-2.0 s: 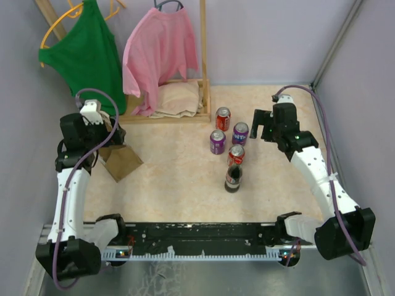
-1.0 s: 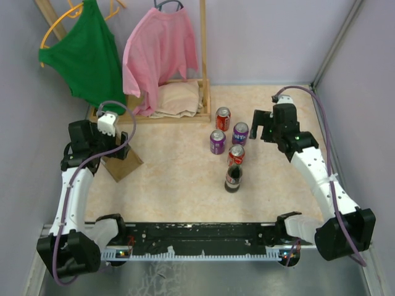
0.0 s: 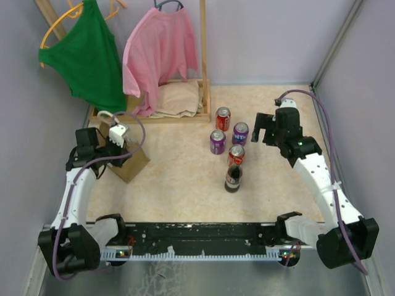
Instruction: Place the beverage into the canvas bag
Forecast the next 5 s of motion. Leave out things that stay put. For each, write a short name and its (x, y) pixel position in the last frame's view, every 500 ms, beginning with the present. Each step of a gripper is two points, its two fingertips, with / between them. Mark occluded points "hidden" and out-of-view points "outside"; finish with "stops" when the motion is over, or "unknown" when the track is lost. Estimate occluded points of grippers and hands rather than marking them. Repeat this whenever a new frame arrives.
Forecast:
brown canvas bag: (121, 151) (138, 155) (158, 160) (175, 161) (186, 163) stops
robot's left gripper: (131, 155)/(131, 155) (149, 163)/(149, 163) (166, 171)/(166, 171) (182, 177)/(182, 177) (191, 181)/(191, 181) (193, 180)/(193, 183) (192, 162)/(192, 182) (177, 120)/(188, 140) (134, 131)/(152, 140) (130, 142)/(148, 149) (132, 142)/(150, 149)
robot's right gripper: (254, 133)/(277, 136) (254, 134)/(277, 138) (255, 135)/(278, 138) (258, 136)/(282, 140) (260, 139)/(284, 143) (261, 140)/(285, 144) (261, 140)/(285, 144) (248, 102)/(271, 102) (222, 109)/(241, 105) (215, 106)/(235, 103) (214, 113)/(232, 110)

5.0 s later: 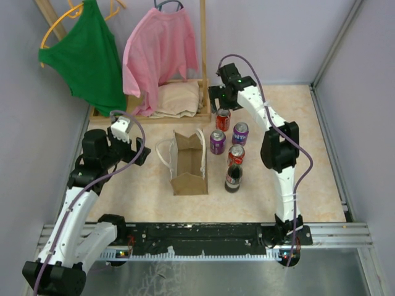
red cola can: (223, 119) (223, 119) (223, 119) (222, 116) (217, 98) (188, 99) (183, 119) (185, 131) (187, 141) (189, 143) (187, 146)
robot's right gripper: (214, 113)/(232, 110) (215, 118)/(233, 116) (217, 118)/(231, 116) (218, 117)/(231, 115) (213, 95)/(226, 95) (187, 88)/(201, 87) (174, 122)/(189, 118) (180, 128)/(196, 123) (181, 139)/(196, 133) (182, 142)/(197, 136) (181, 146)/(194, 139)

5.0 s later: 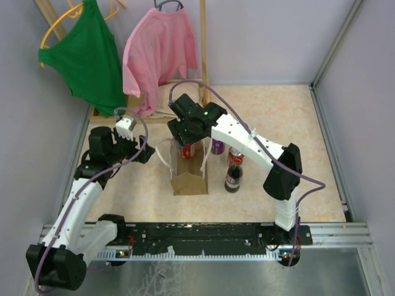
robot's right gripper: (180, 146)/(194, 139) (182, 152)/(194, 145) (179, 153)/(192, 146) (180, 154)/(192, 147) (179, 153)/(190, 145) (177, 151)/(189, 143) (174, 149)/(189, 140) (174, 142)/(189, 133) (179, 93)/(200, 86) (236, 104)/(254, 105) (233, 127)/(250, 127)

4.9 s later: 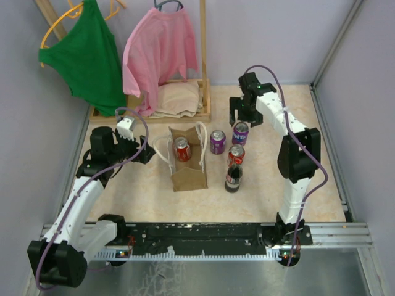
purple Fanta can: (240, 134) (240, 134) (240, 134) (242, 133) (222, 99) (192, 92) (182, 118) (183, 133) (190, 139) (194, 140) (197, 145)
robot's right gripper: (233, 126)/(250, 126) (233, 131)/(251, 132) (234, 133)/(249, 133) (236, 130)/(250, 130) (226, 96)/(240, 96) (187, 90)/(200, 87) (178, 119)/(191, 114) (178, 137)/(191, 130) (184, 140)/(196, 132) (188, 141)/(200, 133) (192, 147)/(204, 139)

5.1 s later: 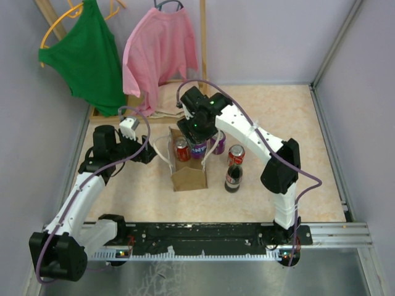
robot's right gripper: (192, 147)/(205, 140) (191, 148)/(203, 141) (190, 149)/(203, 142) (190, 145)/(203, 137) (189, 148)/(201, 140) (188, 149)/(200, 141) (186, 145)/(199, 137) (188, 155)/(200, 147) (188, 153)/(200, 145) (190, 156)/(201, 148) (190, 157)/(202, 149)

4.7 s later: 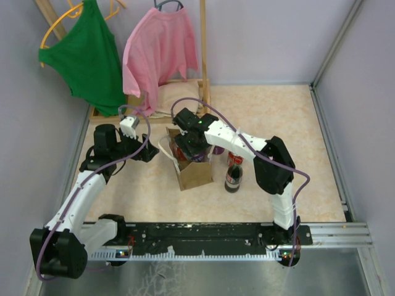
robot's right gripper: (190, 158)/(202, 150) (190, 156)/(202, 147) (190, 155)/(205, 145) (185, 142)/(202, 132) (181, 111)/(199, 103) (224, 105)/(243, 103) (221, 127)/(238, 126) (207, 131)/(224, 129) (209, 138)/(226, 134) (213, 143)/(226, 140) (215, 139)/(229, 136)

